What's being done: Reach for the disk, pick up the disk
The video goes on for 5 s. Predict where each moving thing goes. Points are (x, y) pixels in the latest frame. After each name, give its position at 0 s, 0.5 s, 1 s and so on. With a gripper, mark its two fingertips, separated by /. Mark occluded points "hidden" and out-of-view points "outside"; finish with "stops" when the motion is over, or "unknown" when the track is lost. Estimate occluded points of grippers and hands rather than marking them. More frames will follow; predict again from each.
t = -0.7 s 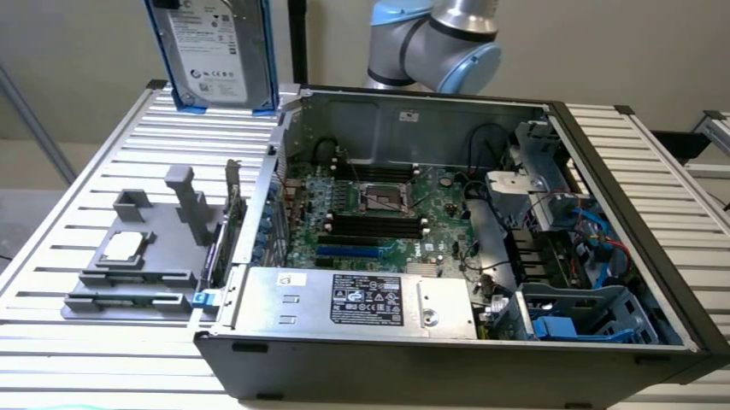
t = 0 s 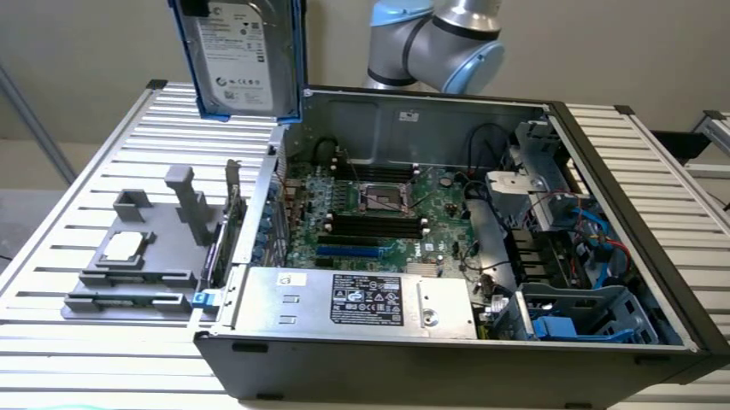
hard drive in blue caddy: (241, 42) (260, 48) (281, 53) (306, 57) (331, 61) (355, 65) (380, 69) (402, 74) (425, 80) (448, 85) (464, 91)
black gripper: (196, 14)/(203, 6) (217, 19)/(223, 11) (240, 24)/(245, 15) (266, 29)/(270, 19) (291, 33)/(295, 23) (317, 37)/(320, 27) (343, 41)/(344, 31) (367, 45)/(367, 35) (392, 51)/(392, 40) (416, 57)/(414, 47) (429, 65)/(427, 54)

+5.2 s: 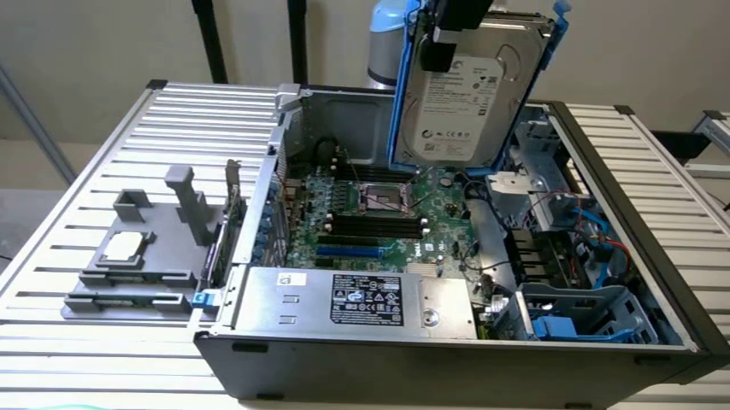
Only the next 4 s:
hard drive in blue caddy: (470, 93) (494, 102) (519, 111) (543, 120) (568, 129) (596, 139) (625, 148) (651, 158) (670, 173)
black gripper: (435, 68)/(432, 57) (461, 78)/(458, 66) (487, 87)/(483, 76) (513, 97)/(508, 85) (539, 106)/(533, 95) (571, 116)/(564, 104) (605, 125)/(597, 114) (637, 136)/(628, 124) (665, 153)/(655, 141)

